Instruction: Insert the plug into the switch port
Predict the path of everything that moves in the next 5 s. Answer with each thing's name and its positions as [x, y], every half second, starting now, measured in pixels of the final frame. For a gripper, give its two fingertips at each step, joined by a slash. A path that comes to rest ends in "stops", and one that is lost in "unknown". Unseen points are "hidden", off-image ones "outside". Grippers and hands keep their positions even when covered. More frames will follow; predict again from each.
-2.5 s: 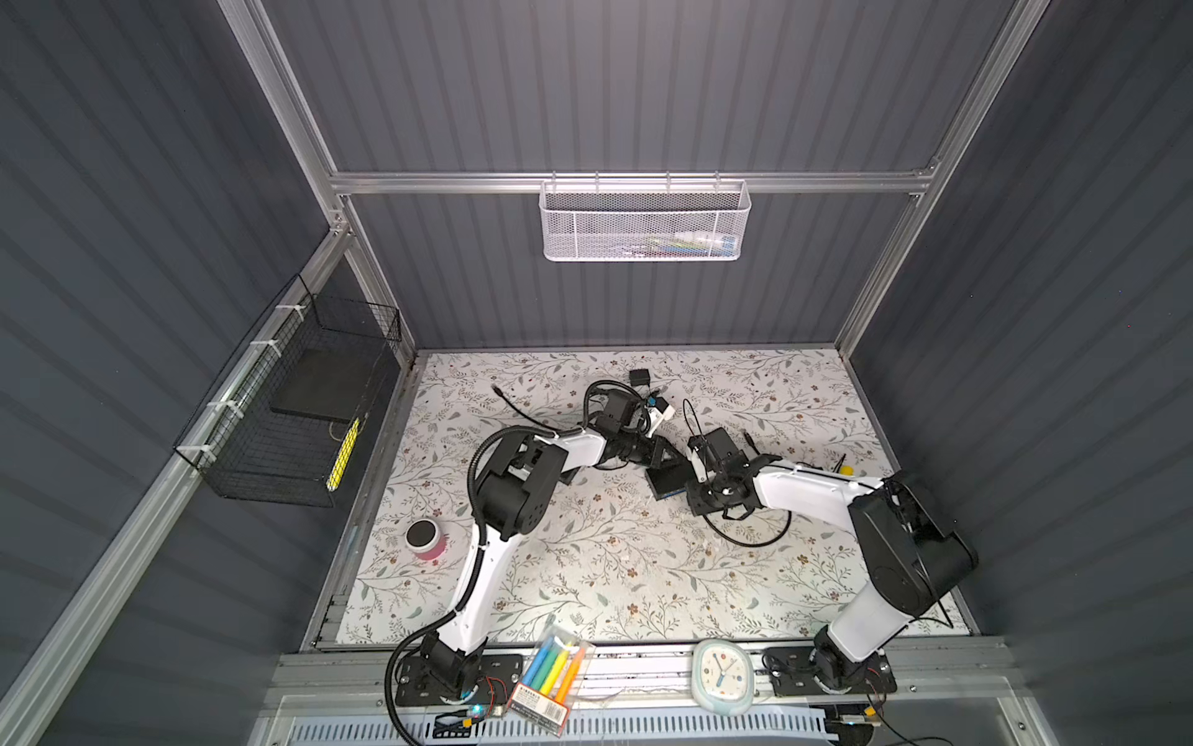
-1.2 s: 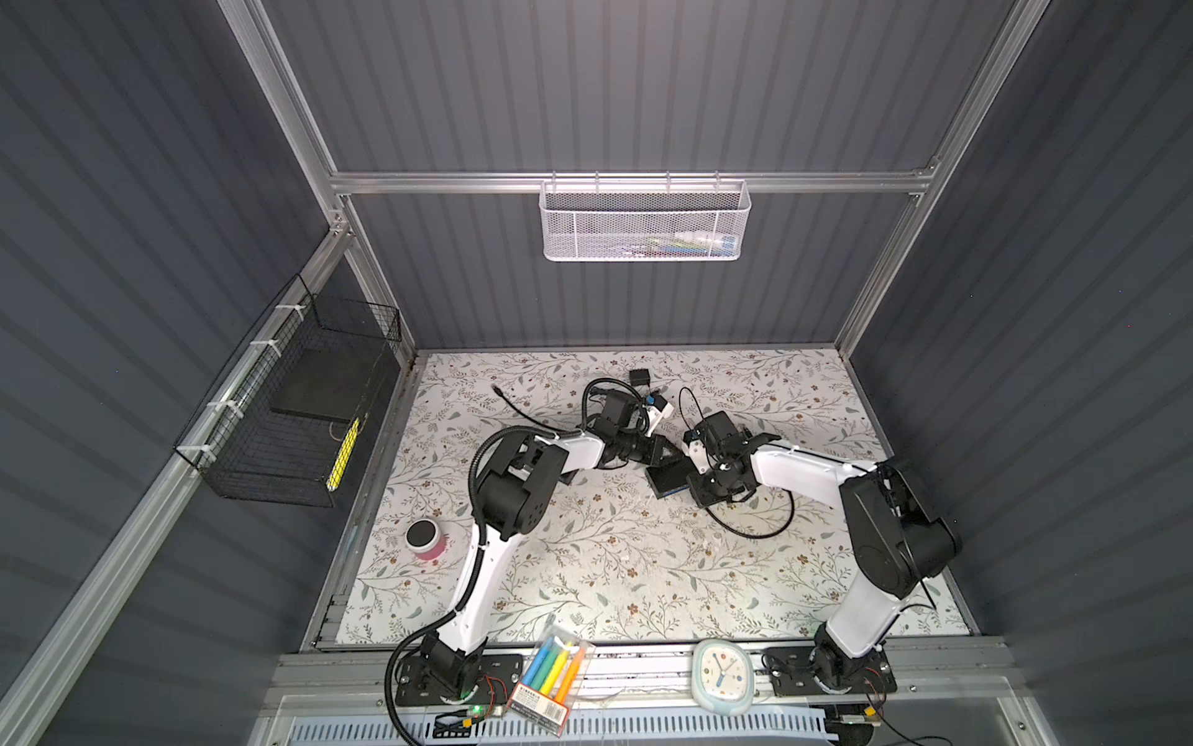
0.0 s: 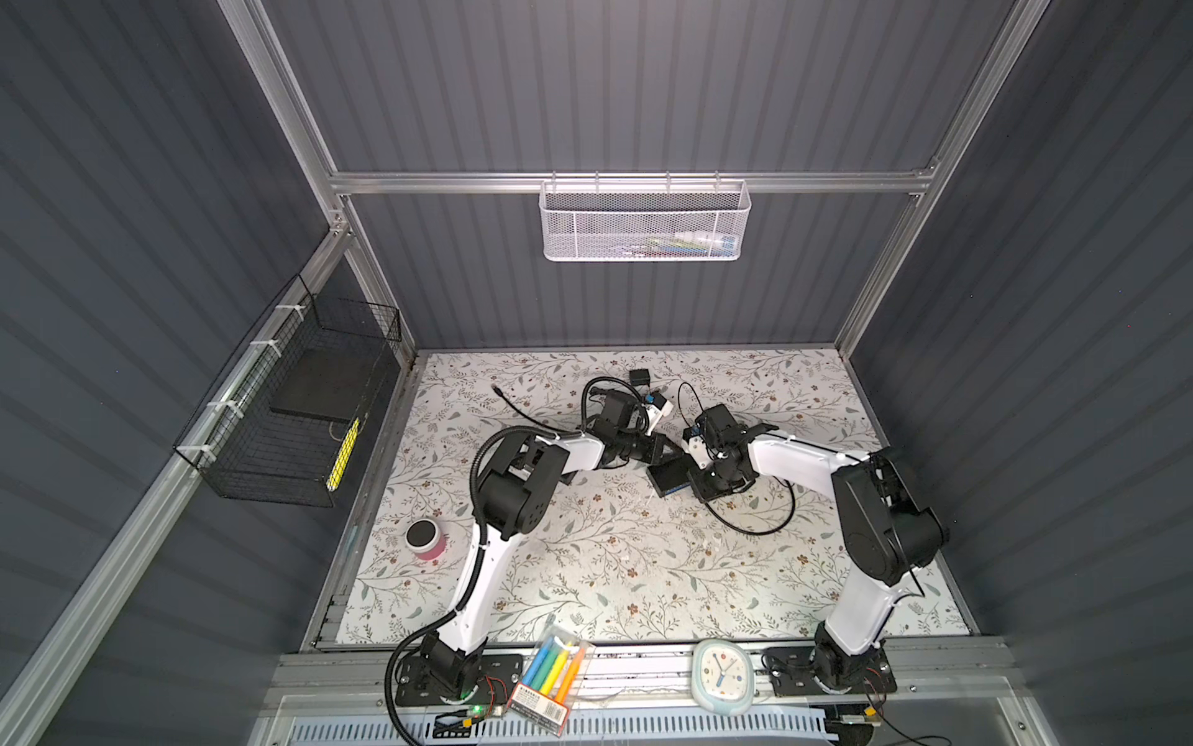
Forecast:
black network switch: [671, 476] [671, 474] [671, 472] [673, 467] [685, 457] [705, 438] [722, 420] stops
black ethernet cable: [766, 532] [766, 528] [766, 525] [769, 517] [775, 517] [784, 511] [790, 500] stops
robot's left gripper: [682, 456]/[684, 456] [682, 454]/[684, 454] [681, 453]/[682, 453] [675, 455]/[687, 458] [650, 424]/[678, 426] [573, 384]/[613, 387] [467, 445]/[515, 433] [481, 484]/[522, 466] [497, 472]/[536, 458] [498, 467]/[537, 454] [496, 460]/[534, 447]
robot's right gripper: [697, 493]/[700, 492] [697, 489]/[700, 488] [696, 487]/[699, 486] [698, 481]/[701, 480] [699, 472]/[701, 471] [722, 457]/[725, 457] [709, 431]/[724, 431] [621, 404]/[635, 404] [590, 412]/[599, 412] [597, 417]/[597, 417] [648, 305]/[648, 305]

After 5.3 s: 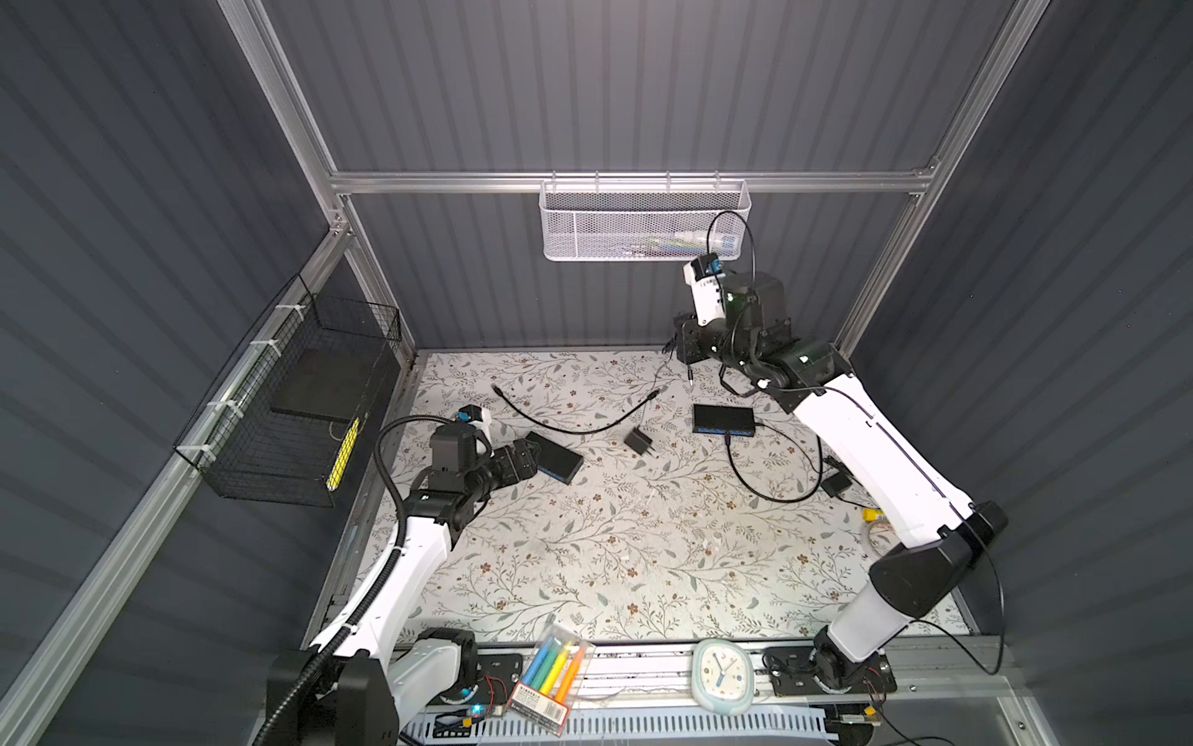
black power adapter with cord and plug: [651, 405] [711, 456] [698, 463] [690, 463] [687, 465] [686, 468] [689, 476] [690, 483] [691, 489] [683, 492] [675, 496]
robot's left gripper: [501, 460]/[538, 448] [548, 460]/[583, 457] [635, 490]/[662, 497] [638, 472]/[656, 475] [651, 470]/[653, 470] [648, 468]/[649, 468] [642, 468]/[643, 469] [639, 483]/[639, 484] [638, 492]/[638, 492] [634, 503]/[634, 504] [633, 503]/[634, 505]
robot's right gripper: [676, 322]/[676, 322] [689, 401]/[689, 401] [662, 417]/[662, 417] [654, 424]/[654, 424] [658, 423]/[658, 423] [663, 427]/[670, 428] [729, 422]/[759, 414] [686, 460]/[701, 443] [660, 497]/[664, 472] [646, 494]/[647, 472] [639, 494]/[639, 484]

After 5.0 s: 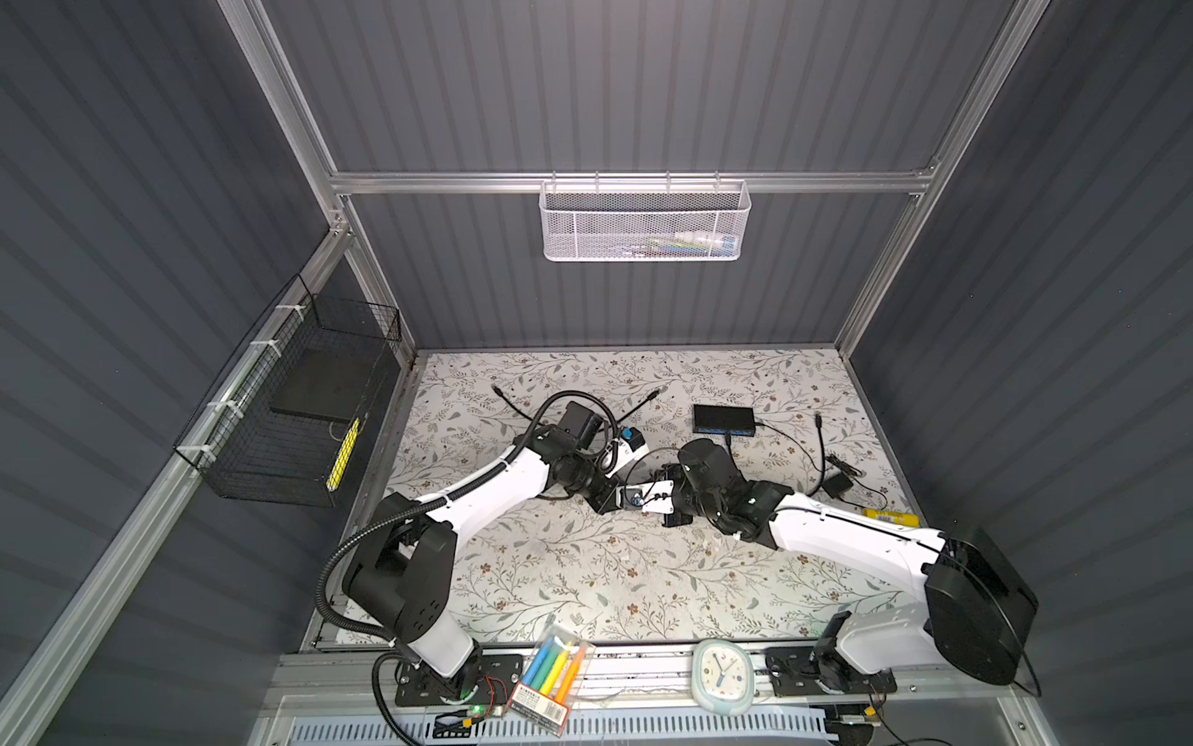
black power adapter with cord and plug: [675, 496] [661, 501] [647, 506] [634, 511] [628, 507] [627, 502] [637, 492] [651, 479] stops
robot's left gripper: [632, 502]/[635, 505] [611, 476]/[619, 482] [521, 457]/[538, 455] [525, 462]/[542, 459] [530, 463]/[545, 460] [530, 463]/[545, 461] [548, 465]/[560, 463] [590, 478]/[595, 478] [587, 470]/[597, 470] stops
robot's right gripper: [639, 493]/[639, 486] [642, 495]/[643, 492] [631, 516]/[628, 492] [635, 543]/[628, 519] [627, 535]/[620, 515] [622, 529]/[622, 529] [625, 488]/[625, 488] stops

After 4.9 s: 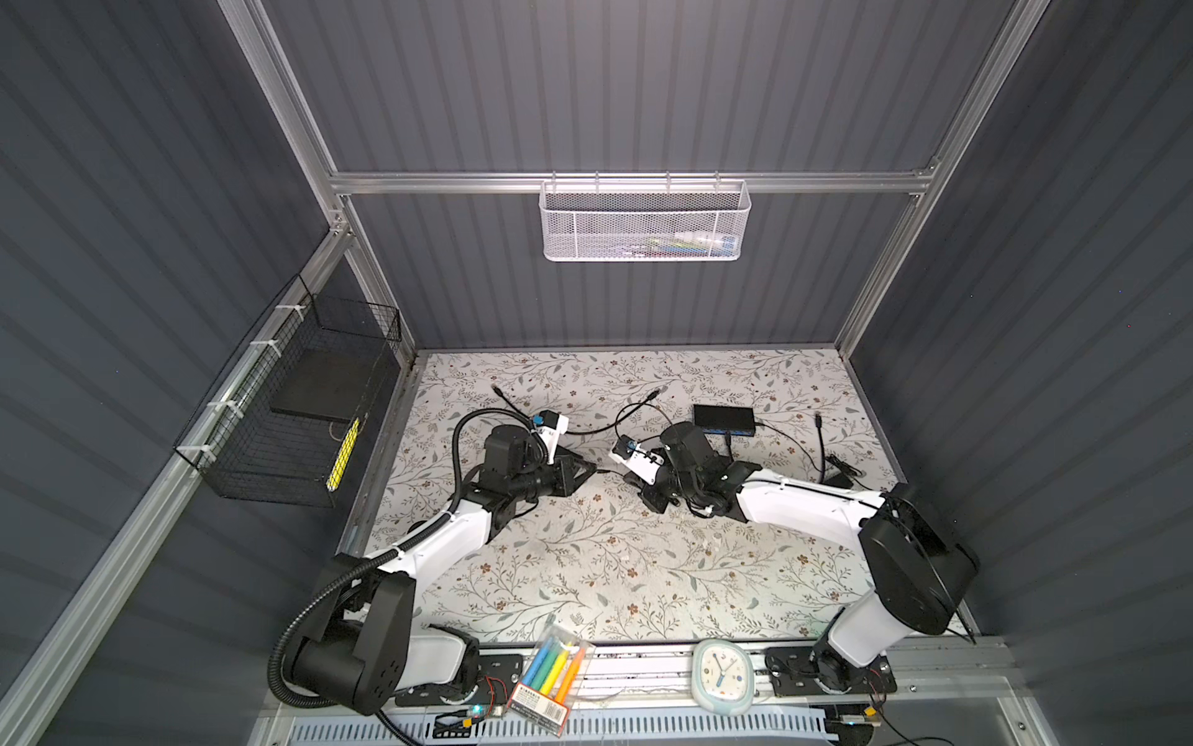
black power adapter with cord and plug: [651, 479] [651, 479] [651, 479] [652, 480] [658, 481] [655, 483] [654, 483] [654, 483] [642, 479] [630, 476] [624, 470]
robot's left gripper: [594, 468]/[596, 468] [595, 468]/[597, 468] [596, 468]/[597, 468] [597, 468]/[597, 468] [604, 477]/[604, 477] [607, 481]/[607, 481] [607, 481]/[607, 481] [565, 456]/[581, 457] [516, 444]/[538, 440] [510, 421]/[534, 418] [517, 433]/[538, 431]
robot's right gripper: [625, 479]/[625, 479] [625, 479]/[625, 479] [625, 479]/[625, 479] [625, 484]/[628, 477] [625, 486]/[628, 474] [618, 490]/[621, 480] [616, 489]/[617, 487] [617, 488]/[617, 488] [613, 488]/[613, 488] [598, 484]/[598, 484] [592, 479]/[593, 479]

